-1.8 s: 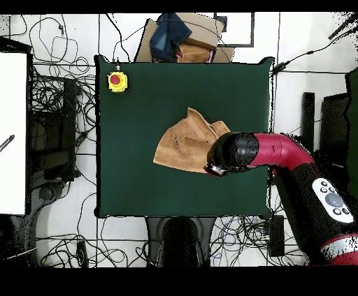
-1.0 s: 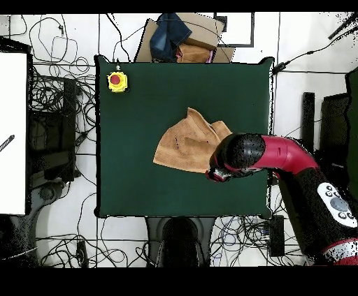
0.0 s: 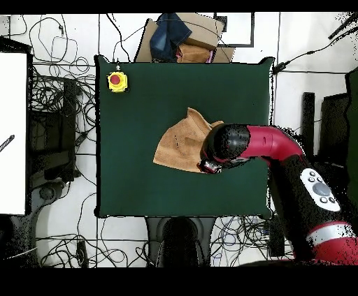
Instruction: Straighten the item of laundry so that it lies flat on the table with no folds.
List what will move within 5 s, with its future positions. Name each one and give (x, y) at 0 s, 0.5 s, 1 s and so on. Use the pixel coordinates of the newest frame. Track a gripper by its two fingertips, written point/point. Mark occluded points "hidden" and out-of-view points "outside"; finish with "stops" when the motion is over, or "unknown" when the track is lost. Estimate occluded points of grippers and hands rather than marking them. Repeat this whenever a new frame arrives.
gripper: (204, 168)/(208, 159) (196, 155)/(200, 146) (198, 148)/(203, 139) (201, 141)/(206, 132) (200, 128)/(205, 120) (198, 124)/(203, 117) (196, 121)/(202, 113) (199, 115)/(204, 108) (203, 107)/(209, 100) (201, 106)/(207, 99) (198, 110)/(204, 103)

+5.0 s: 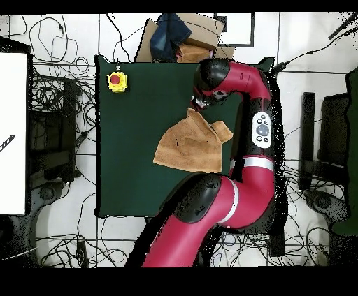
gripper: (198, 110)/(204, 103) (200, 114)/(206, 107) (203, 116)/(209, 109) (201, 117)/(206, 110) (200, 114)/(206, 107) (201, 110)/(207, 104) (206, 113)/(211, 107) (205, 116)/(210, 109) (203, 116)/(209, 109) (201, 118)/(206, 112) (201, 126)/(207, 119)

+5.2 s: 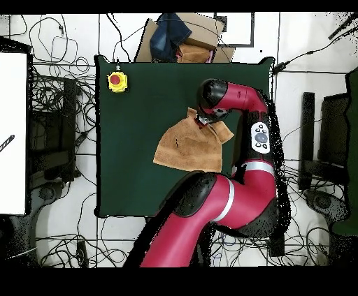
orange-brown towel: (192, 145) (192, 145) (192, 145) (192, 145) (192, 145) (193, 145) (196, 144) (197, 142) (197, 141) stops
gripper: (201, 128)/(207, 121) (199, 127)/(204, 120) (197, 128)/(203, 121) (201, 125)/(201, 125) (203, 127)/(203, 127) (204, 130)/(204, 130) (208, 128)/(208, 128) (211, 121)/(211, 121) (210, 117)/(210, 117) (209, 117)/(209, 117) (207, 114)/(207, 114)

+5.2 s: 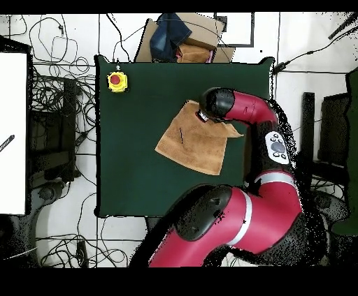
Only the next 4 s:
orange-brown towel: (196, 138) (196, 137) (195, 137) (195, 137) (194, 136) (193, 134) stops
gripper: (206, 112)/(206, 112) (205, 108)/(205, 108) (204, 109)/(204, 109) (199, 105)/(199, 105) (194, 102)/(194, 102) (188, 100)/(188, 100) (186, 99)/(186, 99) (185, 101)/(185, 101) (182, 105)/(187, 100)

